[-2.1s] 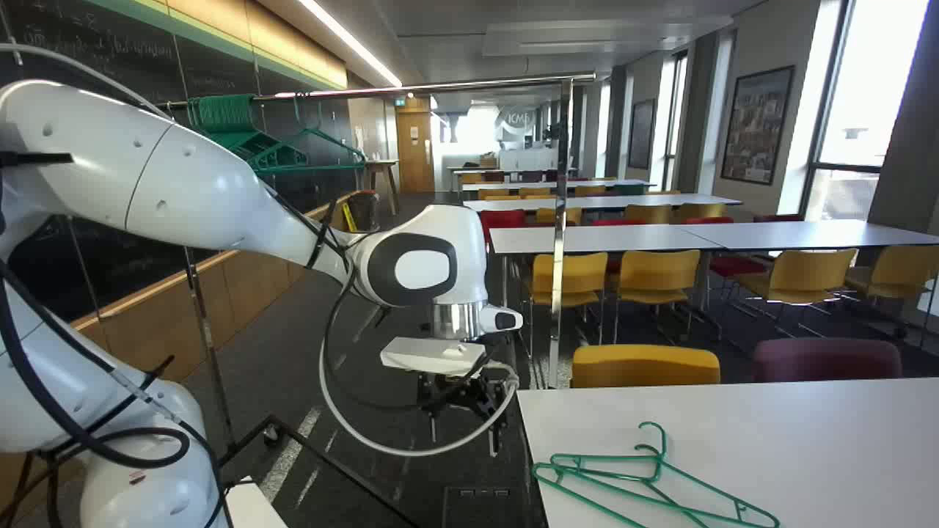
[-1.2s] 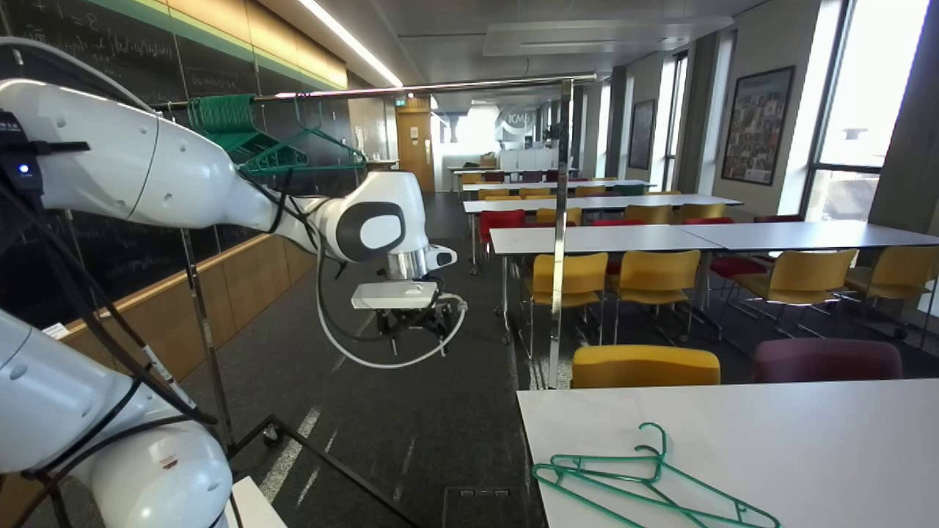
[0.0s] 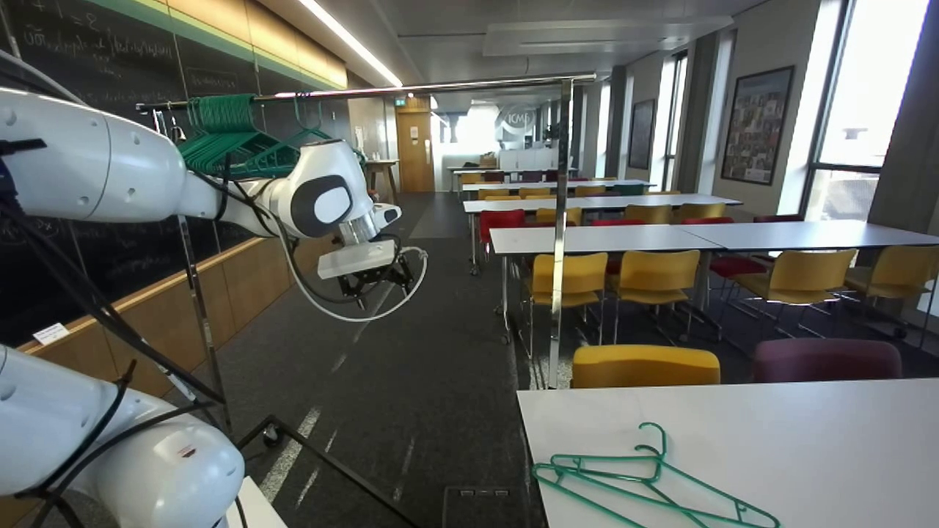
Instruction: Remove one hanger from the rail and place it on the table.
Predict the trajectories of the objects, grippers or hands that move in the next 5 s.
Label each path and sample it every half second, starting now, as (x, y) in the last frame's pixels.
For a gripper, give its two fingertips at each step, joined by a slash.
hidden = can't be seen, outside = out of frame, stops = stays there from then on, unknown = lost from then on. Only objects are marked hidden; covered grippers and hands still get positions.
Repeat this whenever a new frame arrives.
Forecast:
gripper: (409, 299)/(370, 308) (394, 273)/(358, 278) (365, 244)/(331, 247) (320, 217)/(285, 222) (315, 208)/(281, 213) (314, 196)/(279, 193) (330, 176)/(299, 162) (329, 162)/(302, 141) (327, 165)/(301, 145) (333, 161)/(313, 136) (320, 179)/(308, 153)

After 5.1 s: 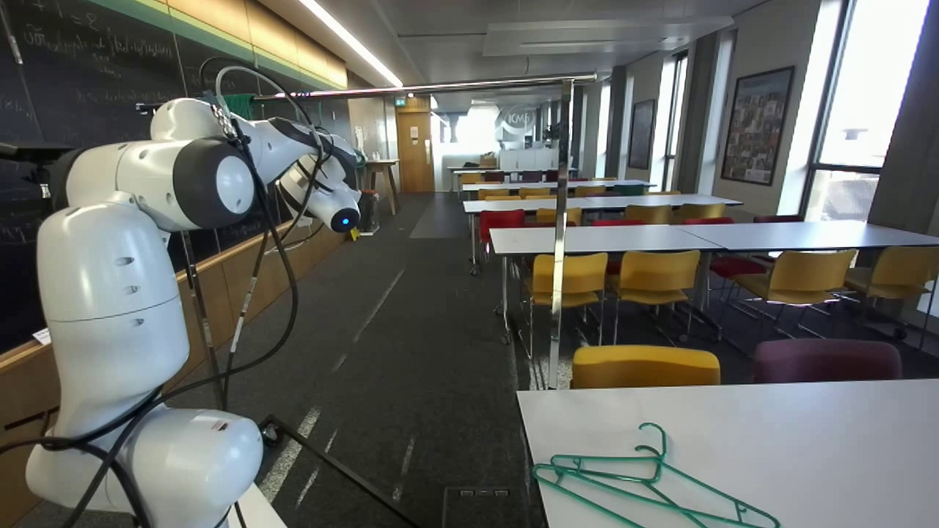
green plastic hanger: (318, 142) (318, 142) (319, 142) (321, 142) (321, 142) (321, 142) (322, 142) (324, 142) (328, 142) (334, 141) (343, 140)
gripper: (316, 180)/(304, 154) (302, 176)/(289, 149) (300, 167)/(292, 152) (301, 166)/(294, 154) (306, 174)/(293, 148) (309, 177)/(296, 152) (310, 178)/(298, 153) (305, 171)/(295, 153) (300, 163)/(298, 159) (300, 164)/(297, 159) (305, 172)/(295, 152)

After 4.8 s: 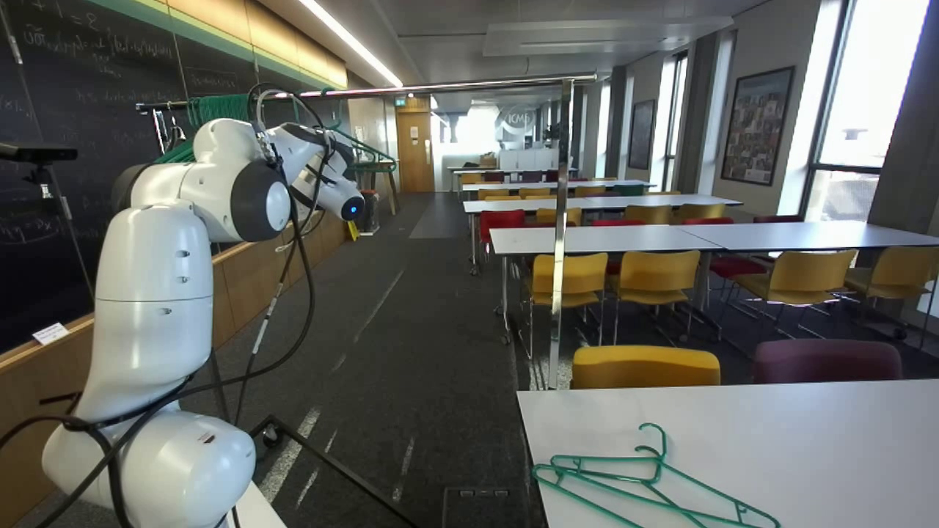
green plastic hanger: (342, 141) (343, 140) (342, 141) (343, 140) (343, 139) (344, 141) (346, 143) (347, 141) (350, 131) (365, 123) (415, 122)
gripper: (303, 169)/(296, 154) (306, 174)/(295, 150) (309, 173)/(297, 148) (319, 174)/(309, 149) (316, 182)/(307, 156) (321, 171)/(312, 146) (319, 160)/(315, 148) (317, 154)/(316, 151) (315, 153)/(314, 150) (342, 150)/(341, 147) (395, 144)/(394, 142)

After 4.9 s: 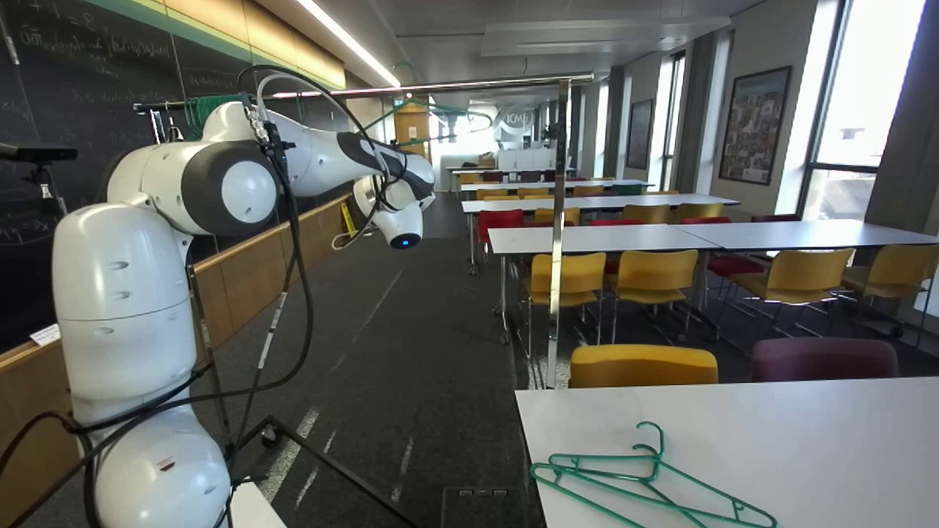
green plastic hanger: (418, 122) (399, 122) (399, 126) (393, 151) (386, 179) (382, 198) (397, 226) (390, 252) (386, 313) (392, 336) (400, 328)
gripper: (395, 145)/(394, 142) (371, 145)/(370, 142) (375, 154)/(375, 152) (374, 180)/(373, 177) (360, 207)/(359, 204) (356, 234)/(355, 231) (375, 262)/(373, 259) (373, 282)/(371, 280) (379, 335)/(376, 334) (393, 353)/(390, 353) (400, 294)/(396, 295)

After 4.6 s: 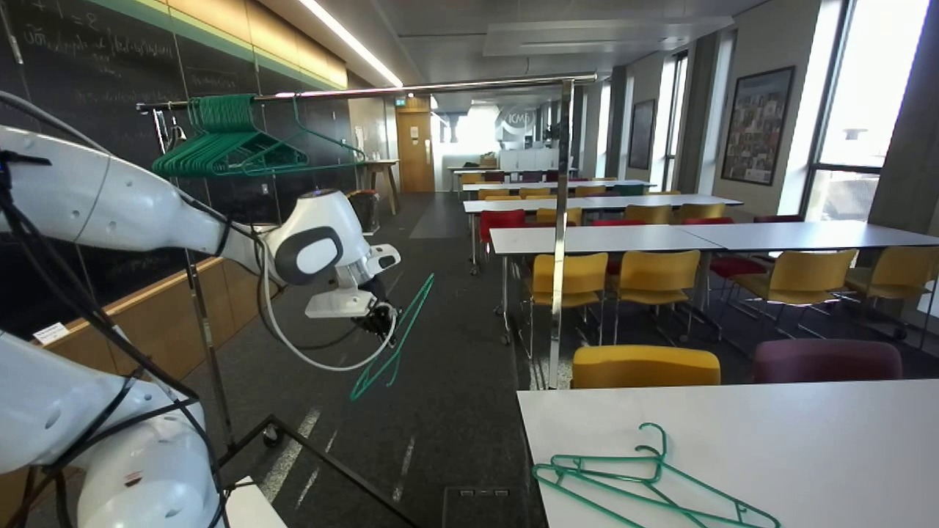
green plastic hanger: (393, 339) (402, 325) (410, 312) (419, 299) (436, 301) (534, 329) (644, 361) (716, 376) (667, 378) (622, 359) (597, 323)
gripper: (394, 345)/(391, 345) (402, 287)/(398, 288) (417, 284)/(413, 286) (424, 281)/(420, 283) (439, 279)/(435, 282) (526, 299)/(523, 303) (618, 334)/(616, 340) (698, 345)/(697, 350) (655, 350)/(653, 354) (612, 355)/(609, 356) (587, 320)/(584, 321)

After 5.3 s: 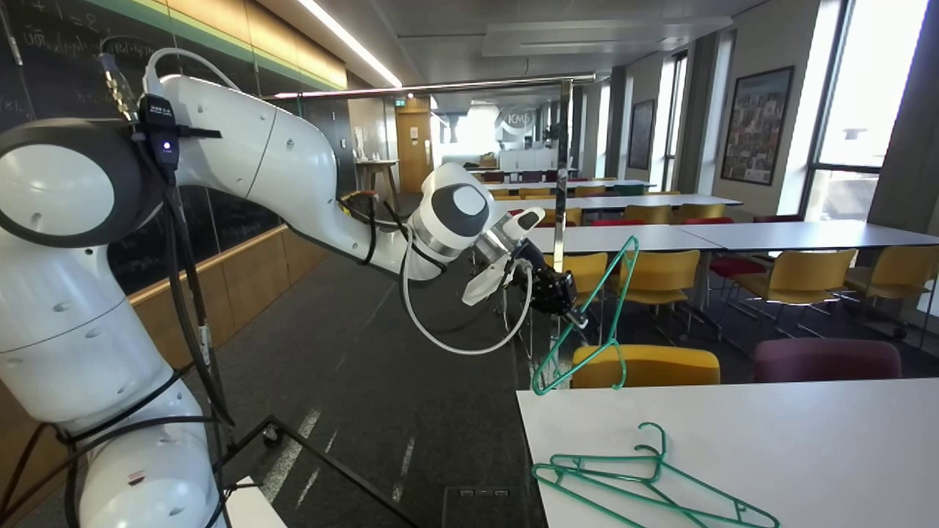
green plastic hanger: (593, 324) (620, 336) (679, 373) (701, 391) (711, 412) (695, 436) (688, 458) (681, 473) stops
gripper: (585, 324)/(582, 325) (609, 330)/(606, 331) (667, 373)/(664, 375) (688, 379)/(686, 381) (697, 403)/(694, 406) (682, 417)/(680, 420) (682, 419)/(672, 431) (676, 432)/(647, 452) (650, 424)/(609, 431) (575, 366)/(534, 361) (521, 328)/(482, 317)

